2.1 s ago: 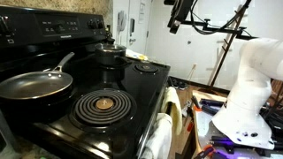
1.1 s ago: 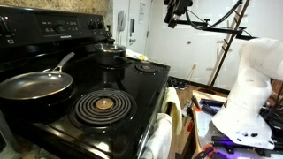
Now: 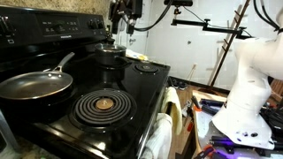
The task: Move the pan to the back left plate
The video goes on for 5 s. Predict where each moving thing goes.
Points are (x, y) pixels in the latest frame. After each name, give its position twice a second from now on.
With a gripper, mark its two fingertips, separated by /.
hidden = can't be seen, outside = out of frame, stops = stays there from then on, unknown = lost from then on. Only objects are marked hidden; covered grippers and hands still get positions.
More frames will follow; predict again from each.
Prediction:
gripper: (116, 34)/(129, 34) (107, 41)/(122, 41) (99, 50)/(114, 53) (83, 53)/(99, 56) (81, 54)/(97, 57) (73, 57)/(90, 61) (68, 56)/(85, 59) (62, 57)/(79, 61) (59, 58)/(76, 63) (60, 60)/(77, 65) (58, 63)/(74, 68)

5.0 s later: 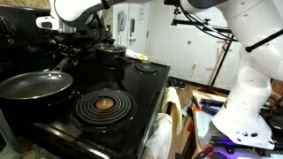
frying pan: (37, 85) (35, 84) (33, 83) (39, 83) (50, 82) (46, 86) (46, 91) (50, 96) (70, 94) (89, 93) (101, 94)
gripper: (58, 63)/(74, 68) (62, 65)/(70, 68) (64, 66)/(68, 67) (70, 63)/(74, 65) (79, 63)/(83, 64) (83, 62)/(87, 64) (87, 74)/(90, 77) (101, 81)/(103, 84) (118, 83)/(119, 86) (134, 80)/(135, 83) (140, 80)/(143, 83)

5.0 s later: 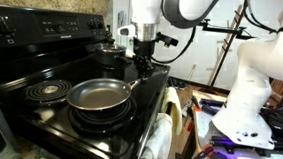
frying pan: (101, 94) (96, 105) (106, 105) (112, 102) (114, 100) (109, 100) (105, 101) (103, 99) (104, 97) stops
gripper: (140, 80)/(143, 83) (132, 89)/(137, 92) (134, 82)/(139, 84) (137, 79)/(142, 81) (136, 77)/(141, 79) (131, 74)/(136, 76) (127, 76)/(131, 78) (126, 74)/(131, 76) (127, 74)/(132, 76) (126, 72)/(134, 76) (123, 69)/(138, 76)

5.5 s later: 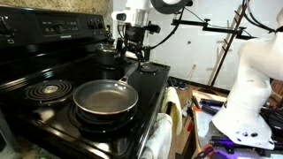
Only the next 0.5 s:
gripper: (123, 63)/(139, 70) (118, 51)/(132, 59)

